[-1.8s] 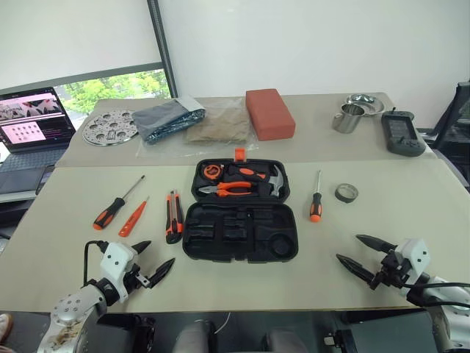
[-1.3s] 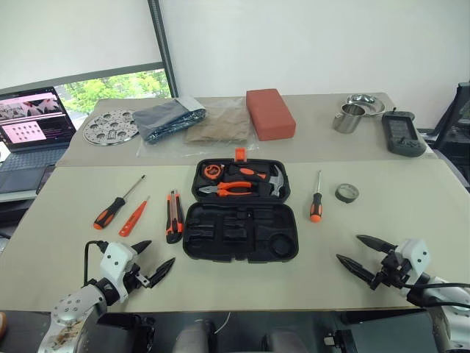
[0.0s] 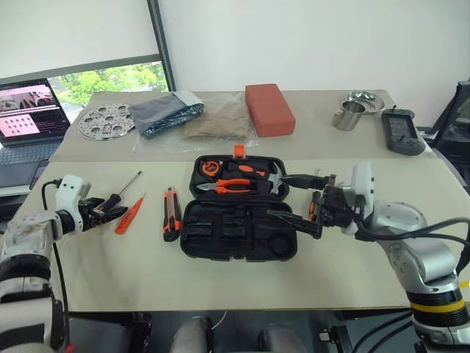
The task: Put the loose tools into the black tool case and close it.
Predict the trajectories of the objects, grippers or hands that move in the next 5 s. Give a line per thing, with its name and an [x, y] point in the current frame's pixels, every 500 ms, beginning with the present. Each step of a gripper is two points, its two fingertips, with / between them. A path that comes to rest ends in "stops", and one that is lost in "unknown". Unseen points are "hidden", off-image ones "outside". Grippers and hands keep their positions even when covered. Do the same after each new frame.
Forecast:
black and orange screwdriver: [114, 201] [115, 198] [169, 162] [198, 184] [227, 206] [227, 204] [226, 203] [225, 202] [226, 202] [228, 201] [231, 200]
left gripper: [105, 199]/[128, 208] [117, 199]/[120, 202] [189, 159]/[184, 168] [205, 181]/[201, 189] [221, 204]/[218, 210] [222, 203]/[218, 209] [223, 199]/[215, 214] [224, 191]/[210, 205] [220, 194]/[209, 207] [221, 192]/[211, 204] [232, 181]/[225, 193]
right gripper: [280, 179]/[267, 211] [284, 182]/[271, 215] [312, 188]/[300, 216] [321, 187]/[305, 217] [329, 187]/[310, 217] [329, 186]/[309, 216] [328, 185]/[308, 215] stops

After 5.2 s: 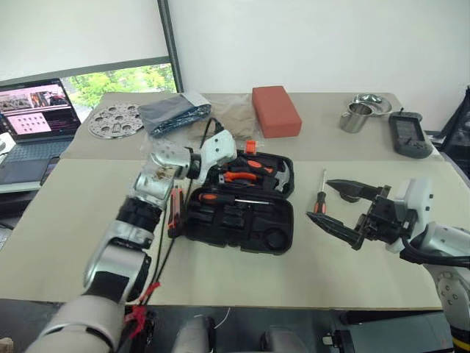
black tool case: [240, 202] [240, 202] [240, 202] [238, 201] [237, 201] [234, 200] stops
black and orange screwdriver: [232, 199] [231, 199] [228, 201] [227, 201] [226, 200] [223, 200] [220, 199] stops
black and orange screwdriver: [316, 200] [316, 200] [316, 200] [316, 200] [315, 196] [310, 175] [289, 163] [270, 181] [251, 200] [245, 210] [246, 210]
left gripper: [242, 173]/[236, 185] [236, 195]/[233, 202] [236, 197]/[234, 204] [225, 179]/[224, 196] [212, 166]/[214, 196] [204, 167]/[209, 200] [187, 168]/[191, 204] [179, 174]/[182, 210] [171, 180]/[174, 215] [169, 188]/[167, 224] [174, 186]/[175, 221]
right gripper: [325, 182]/[305, 213] [326, 182]/[306, 213] [327, 182]/[306, 213] [331, 183]/[306, 196] [326, 187]/[300, 190] [318, 174]/[303, 179] [295, 166]/[289, 174] [275, 182]/[270, 189] [255, 197]/[251, 204] [253, 200]/[251, 218] [254, 178]/[247, 201]

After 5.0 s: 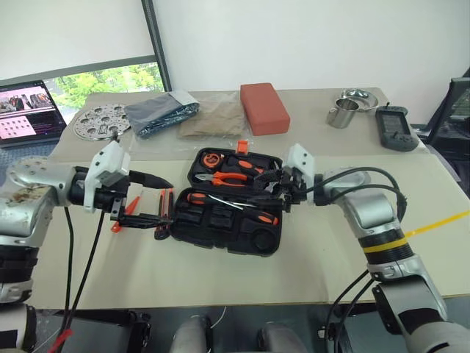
orange voltage tester pen: [126, 215] [126, 215] [126, 215] [126, 215] [126, 215] [126, 215] [126, 215] [126, 215] [127, 213] [125, 211] [181, 165]
left gripper: [174, 186]/[175, 221] [177, 185]/[177, 219] [178, 182]/[178, 217] [177, 182]/[178, 217] [176, 182]/[177, 217] [171, 184]/[176, 216] [159, 188]/[172, 214] [120, 195]/[144, 210] [117, 208]/[142, 216] [124, 210]/[131, 213] [177, 163]/[182, 173]
right gripper: [254, 178]/[247, 201] [242, 193]/[243, 208] [241, 204]/[241, 213] [239, 197]/[241, 211] [239, 205]/[240, 212] [234, 205]/[234, 211] [224, 194]/[221, 204] [223, 180]/[212, 210] [224, 179]/[213, 211] [225, 179]/[214, 211] [253, 185]/[243, 215]

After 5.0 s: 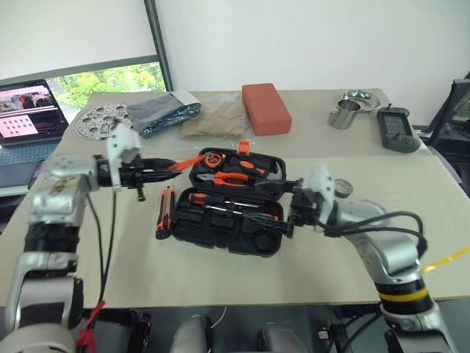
orange voltage tester pen: [181, 165] [195, 193] [204, 210] stops
left gripper: [177, 163]/[182, 173] [190, 190]/[193, 199] [199, 206]/[200, 214] [201, 208]/[199, 216] [208, 194]/[201, 211] [219, 191]/[210, 201] [217, 205]/[210, 215] [214, 205]/[210, 228] [208, 201]/[207, 235] [180, 197]/[187, 227] [155, 209]/[172, 219]
right gripper: [253, 185]/[243, 215] [269, 187]/[255, 217] [278, 188]/[261, 218] [278, 188]/[261, 218] [276, 189]/[261, 219] [278, 194]/[261, 225] [275, 193]/[260, 224] [275, 192]/[260, 222] [274, 191]/[259, 222] [269, 191]/[255, 223] [264, 190]/[252, 222]

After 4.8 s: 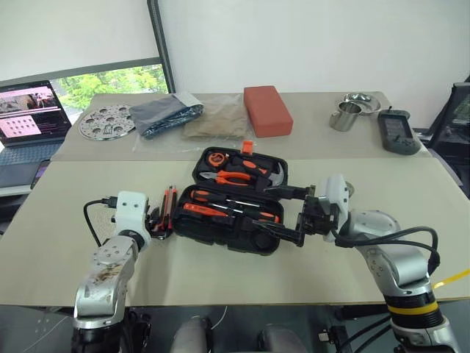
black tool case: [234, 201] [234, 201] [236, 201] [238, 202] [239, 202] [239, 202] [240, 202] [242, 202] stops
black and orange screwdriver: [222, 199] [222, 199] [225, 200] [227, 201] [228, 201] [228, 201] [229, 201] [232, 201] stops
black and orange screwdriver: [245, 213] [245, 213] [248, 213] [252, 213] [254, 213] [254, 213] [255, 213] [257, 213] stops
orange voltage tester pen: [207, 211] [207, 211] [210, 212] [213, 214] [215, 215] [215, 215] [216, 215] [219, 215] stops
orange and black utility knife: [167, 213] [167, 213] [169, 211] [171, 209] [170, 203] [202, 218] [218, 227] [224, 230] [228, 230] stops
left gripper: [156, 209]/[172, 224] [153, 210]/[173, 211] [157, 211]/[176, 211] [162, 211]/[178, 211] [163, 207]/[178, 208] [199, 212]/[202, 228] [215, 217]/[210, 236] [220, 220]/[213, 238] [224, 221]/[217, 238] [239, 202]/[223, 220] [236, 214]/[225, 224]
right gripper: [264, 190]/[252, 221] [264, 191]/[252, 223] [264, 191]/[252, 223] [265, 192]/[252, 223] [266, 190]/[254, 221] [288, 192]/[275, 225] [297, 193]/[283, 226] [296, 191]/[281, 224] stops

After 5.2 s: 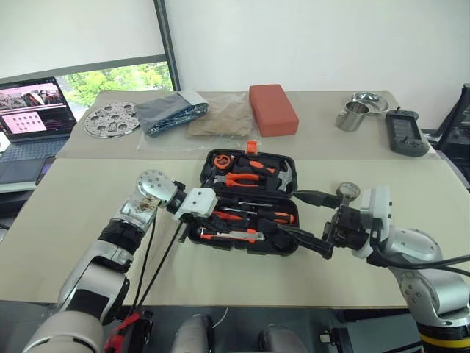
roll of black tape: [348, 192] [348, 192] [348, 192] [344, 189] [344, 189] [342, 187] [325, 178] [285, 213] [277, 231] stops
left gripper: [231, 227]/[224, 232] [232, 227]/[226, 232] [234, 224]/[228, 230] [241, 182]/[239, 199] [231, 174]/[235, 211] [230, 173]/[234, 210] [224, 177]/[226, 215] [222, 191]/[220, 230] [221, 193]/[220, 232] [220, 191]/[219, 230] [218, 189]/[217, 227]
right gripper: [292, 193]/[278, 227] [292, 197]/[278, 229] [293, 198]/[278, 230] [331, 184]/[311, 208] [348, 179]/[329, 199] [344, 181]/[334, 191] [324, 179]/[319, 185] [286, 217]/[282, 225] [276, 230]/[274, 246] [272, 224]/[277, 256] [273, 223]/[283, 260]

